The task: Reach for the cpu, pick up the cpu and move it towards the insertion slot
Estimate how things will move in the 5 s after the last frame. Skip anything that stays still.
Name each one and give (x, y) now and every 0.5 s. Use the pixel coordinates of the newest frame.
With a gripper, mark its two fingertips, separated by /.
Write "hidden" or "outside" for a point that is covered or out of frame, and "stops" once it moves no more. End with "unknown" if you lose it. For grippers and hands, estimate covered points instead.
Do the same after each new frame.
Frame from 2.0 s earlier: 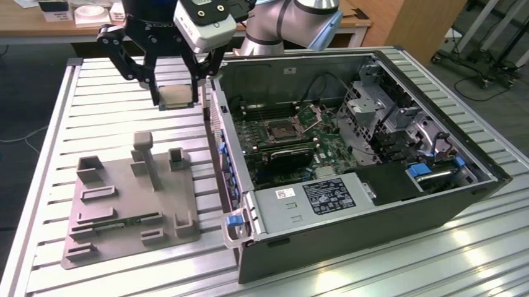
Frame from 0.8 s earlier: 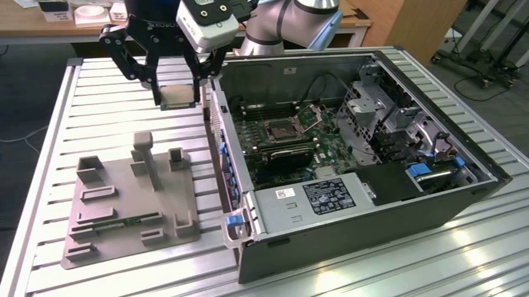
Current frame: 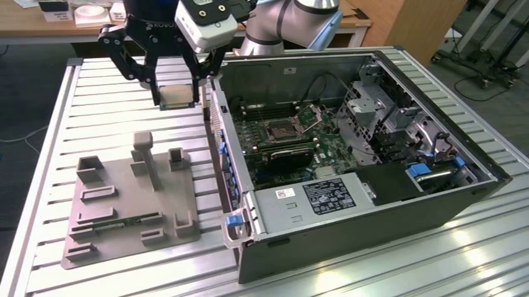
square silver cpu: (176, 97) (182, 96) (187, 95) (192, 95) (193, 95) (193, 95) (194, 95) (198, 95) (202, 94) (206, 94) (207, 91)
black robot gripper: (157, 102)/(196, 100) (163, 102)/(201, 99) (169, 102)/(207, 99) (174, 101)/(212, 98) (174, 101)/(212, 98) (175, 101)/(213, 98) (176, 101)/(213, 98) (180, 101)/(217, 98) (184, 100)/(221, 98) (188, 100)/(225, 97) (189, 97)/(226, 95)

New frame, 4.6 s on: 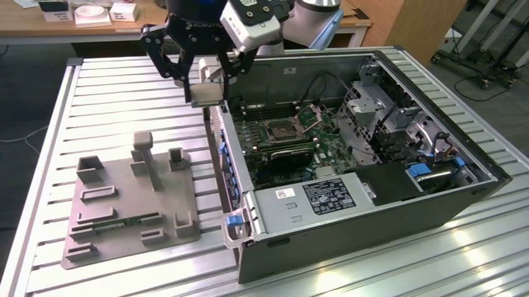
square silver cpu: (207, 94) (207, 91) (208, 87) (208, 84) (209, 81) (208, 75) (207, 71) (207, 69) stops
black robot gripper: (188, 100)/(226, 97) (189, 96)/(226, 94) (190, 93)/(226, 91) (190, 90)/(226, 87) (191, 86)/(226, 84) (190, 81)/(225, 79) (189, 76)/(223, 74) (190, 74)/(223, 72) stops

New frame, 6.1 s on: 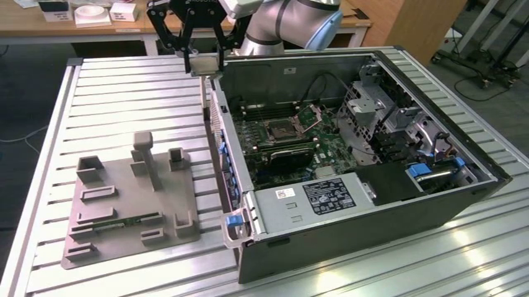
square silver cpu: (204, 65) (206, 65) (209, 65) (211, 64) (214, 64) (217, 64) (219, 64) (222, 64) (225, 64) (227, 64) (230, 64)
black robot gripper: (188, 71)/(221, 68) (190, 71)/(223, 68) (192, 70)/(225, 68) (195, 70)/(227, 68) (198, 70)/(230, 67) (201, 69)/(232, 67) (204, 69)/(235, 67) (207, 68)/(238, 67) (210, 68)/(240, 67) (213, 68)/(243, 67) (215, 68)/(245, 66)

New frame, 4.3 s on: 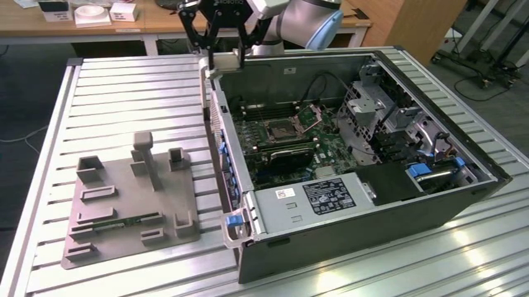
square silver cpu: (226, 64) (229, 64) (232, 64) (235, 64) (238, 64) (241, 64) (245, 64) (248, 64) (251, 64) (254, 64) (256, 64)
black robot gripper: (212, 68)/(242, 67) (214, 68)/(244, 66) (217, 68)/(247, 66) (221, 67)/(250, 66) (224, 67)/(253, 66) (227, 67)/(256, 66) (230, 67)/(259, 66) (233, 67)/(262, 66) (237, 67)/(265, 66) (240, 67)/(268, 66) (242, 68)/(271, 67)

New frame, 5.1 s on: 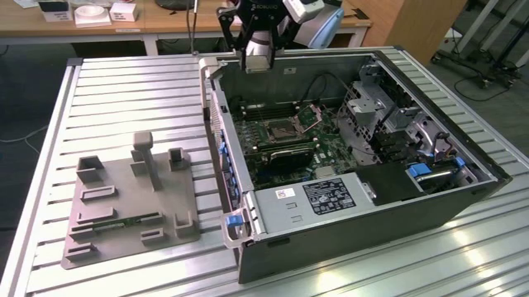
square silver cpu: (257, 64) (260, 64) (263, 64) (266, 64) (269, 64) (272, 64) (274, 64) (277, 64) (280, 64) (283, 64) (286, 64)
black robot gripper: (243, 68)/(271, 67) (246, 68)/(274, 67) (249, 68)/(276, 67) (252, 68)/(279, 67) (255, 68)/(282, 67) (258, 68)/(285, 67) (261, 68)/(288, 67) (264, 68)/(290, 67) (267, 68)/(293, 67) (270, 68)/(296, 67) (273, 68)/(298, 67)

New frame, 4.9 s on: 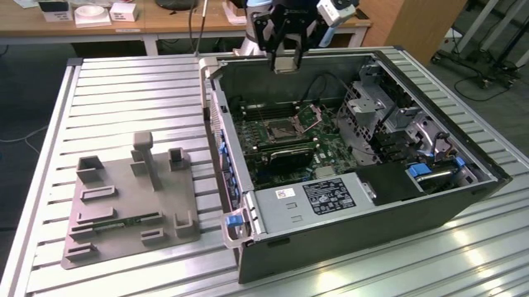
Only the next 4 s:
square silver cpu: (285, 64) (288, 64) (290, 64) (293, 64) stops
black robot gripper: (272, 68)/(298, 67) (275, 68)/(300, 67) (278, 68)/(303, 67) (280, 68)/(305, 67) stops

